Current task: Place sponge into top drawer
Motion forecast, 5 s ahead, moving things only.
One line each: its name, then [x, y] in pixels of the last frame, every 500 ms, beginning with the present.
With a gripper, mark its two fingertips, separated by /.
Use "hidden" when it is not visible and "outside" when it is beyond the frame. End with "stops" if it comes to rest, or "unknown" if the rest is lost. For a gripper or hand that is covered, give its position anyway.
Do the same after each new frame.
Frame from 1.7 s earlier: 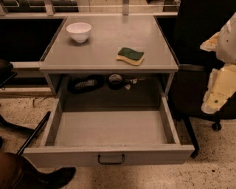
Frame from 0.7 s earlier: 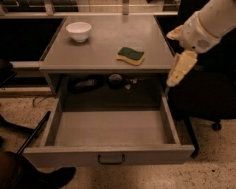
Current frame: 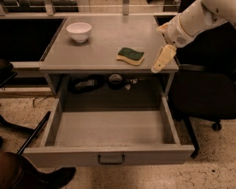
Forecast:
green and yellow sponge: [131, 56] [131, 56] [131, 56] [131, 56] [131, 56] [130, 56] [130, 56] [130, 56] [130, 55] [130, 54] [126, 64]
robot gripper: [154, 71]/[156, 30] [145, 69]/[148, 30] [139, 67]/[142, 30] [136, 66]/[138, 30] [132, 65]/[133, 30] [132, 65]/[132, 34] [131, 65]/[131, 37] [131, 65]/[130, 40] [131, 63]/[130, 42] [131, 61]/[130, 44] [128, 69]/[126, 54]

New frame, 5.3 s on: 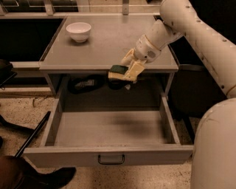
green and yellow sponge: [122, 73] [124, 77] [123, 92] [109, 109] [101, 115] [99, 114] [100, 111] [103, 115] [107, 118] stops
robot gripper: [125, 78]/[122, 63] [127, 82]/[124, 67] [128, 97]/[124, 82] [114, 114]/[109, 100] [105, 119]/[102, 106] [101, 119]/[100, 105] [101, 117]/[102, 102] [104, 121]/[105, 106] [107, 124]/[108, 110] stops

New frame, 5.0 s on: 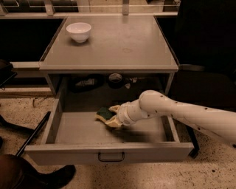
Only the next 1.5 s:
robot gripper: [107, 124]/[110, 109] [107, 124]/[109, 109] [106, 132]/[112, 107] [107, 140]/[115, 104]

